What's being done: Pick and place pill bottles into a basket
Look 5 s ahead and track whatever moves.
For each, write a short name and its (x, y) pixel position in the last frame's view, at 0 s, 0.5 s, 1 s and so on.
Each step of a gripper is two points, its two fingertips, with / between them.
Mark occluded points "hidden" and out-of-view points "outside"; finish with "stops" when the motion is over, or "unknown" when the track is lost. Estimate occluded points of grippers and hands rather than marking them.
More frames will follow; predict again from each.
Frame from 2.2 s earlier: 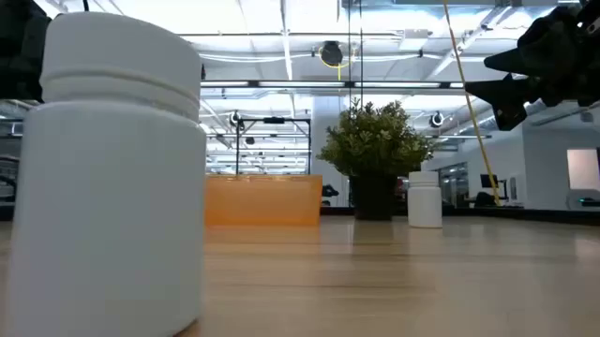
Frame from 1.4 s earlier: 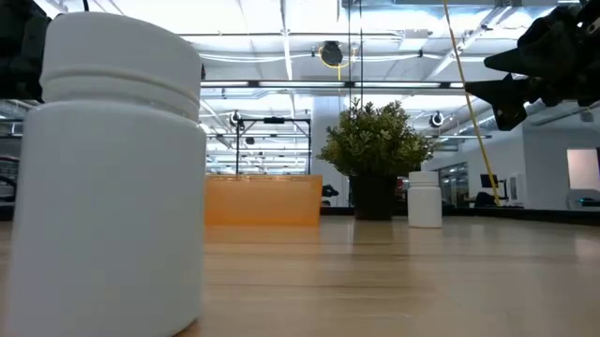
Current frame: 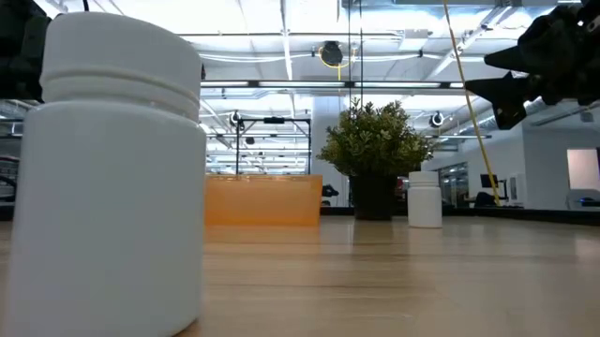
white pill bottle: (425, 199) (425, 199) (425, 199) (425, 199) (425, 199) (425, 199) (425, 199) (427, 199) (431, 199) (425, 198) (384, 157)
robot's left gripper: (161, 94)/(142, 69) (161, 93)/(142, 68) (161, 79)/(143, 48) (161, 87)/(148, 56) (161, 87)/(149, 57) (161, 94)/(146, 57) (160, 104)/(145, 68) stops
robot's right gripper: (483, 83)/(466, 103) (475, 74)/(463, 98) (482, 97)/(468, 118) (470, 129)/(462, 148) (420, 79)/(419, 95) (367, 80)/(380, 90) (392, 130)/(406, 132) (409, 164)/(424, 166) (418, 175)/(434, 178) (422, 185)/(433, 186) (382, 142)/(390, 149)

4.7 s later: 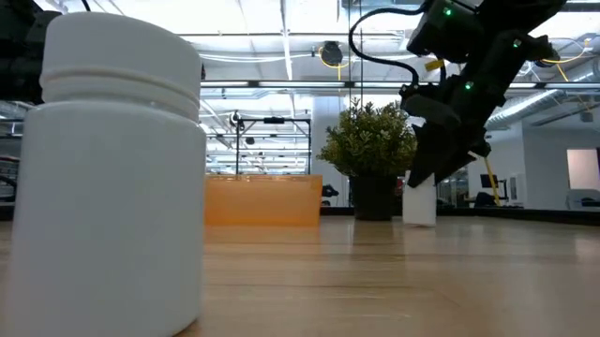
white pill bottle: (420, 198) (361, 136) (315, 116) (286, 117) (283, 148) (287, 183) (289, 192) hidden hidden hidden hidden
robot's right gripper: (414, 180)/(423, 183) (360, 108)/(365, 117) (314, 57)/(320, 66) (280, 100)/(289, 102) (288, 135)/(297, 137) (287, 179)/(296, 180) (286, 179)/(297, 180) (285, 179)/(296, 180) (282, 178)/(296, 180) (268, 143)/(280, 148) (278, 31)/(282, 48)

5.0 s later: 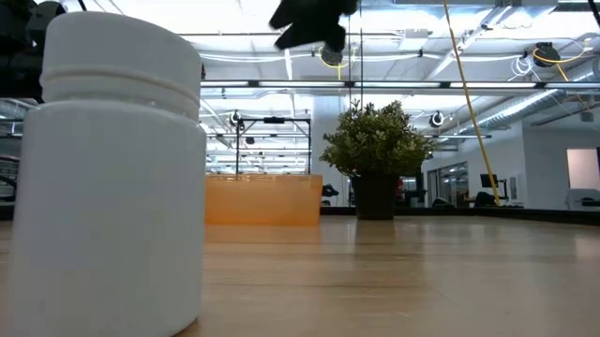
white pill bottle: hidden hidden hidden hidden hidden hidden hidden hidden (400, 151) (354, 131) (303, 113)
robot's right gripper: (278, 31)/(282, 48) (397, 21)/(399, 55) (577, 54)/(580, 82) outside outside outside outside outside (439, 146)/(447, 154) (329, 113)/(336, 123) (307, 102)/(316, 109)

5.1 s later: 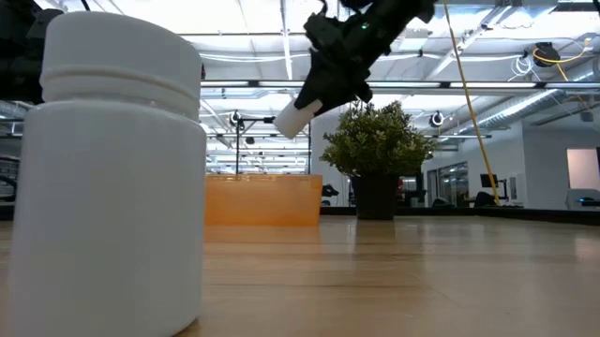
white pill bottle: (297, 114) (292, 154) (297, 162) hidden hidden hidden hidden hidden hidden hidden hidden
robot's right gripper: (303, 105)/(311, 112) (294, 144)/(304, 148) (302, 154)/(311, 156) (307, 182)/(317, 183) (303, 186)/(315, 188) (300, 186)/(314, 187) (305, 135)/(320, 143) (365, 91)/(366, 92) (448, 78)/(448, 78) (475, 63)/(475, 63) (496, 64)/(496, 64)

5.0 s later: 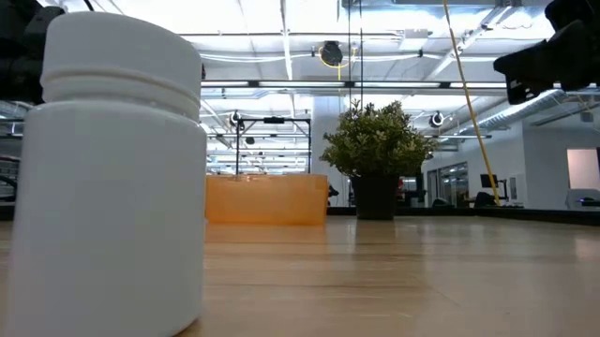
robot's left gripper: (161, 106)/(145, 66) (161, 122)/(145, 86) (159, 145)/(153, 117) (158, 158)/(146, 136) (155, 172)/(141, 162) (154, 187)/(141, 181) (155, 186)/(145, 181) (159, 176)/(154, 172) (173, 150)/(169, 143) (190, 109)/(188, 99) (204, 80)/(205, 70)
robot's right gripper: (496, 64)/(496, 64) (492, 73)/(492, 73) (492, 78)/(492, 78) stops

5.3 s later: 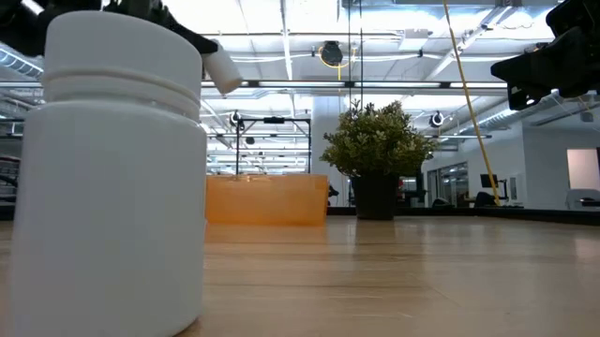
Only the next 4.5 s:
white pill bottle: (219, 67) (226, 69) (236, 104) (245, 150) hidden hidden hidden hidden hidden hidden
robot's left gripper: (216, 58)/(218, 46) (220, 49)/(224, 38) (233, 100)/(240, 92) (244, 135)/(251, 130) (248, 162)/(255, 158) (257, 174)/(261, 173) (255, 173)/(260, 172) (254, 163)/(261, 161) (242, 128)/(246, 121) (199, 64)/(161, 23)

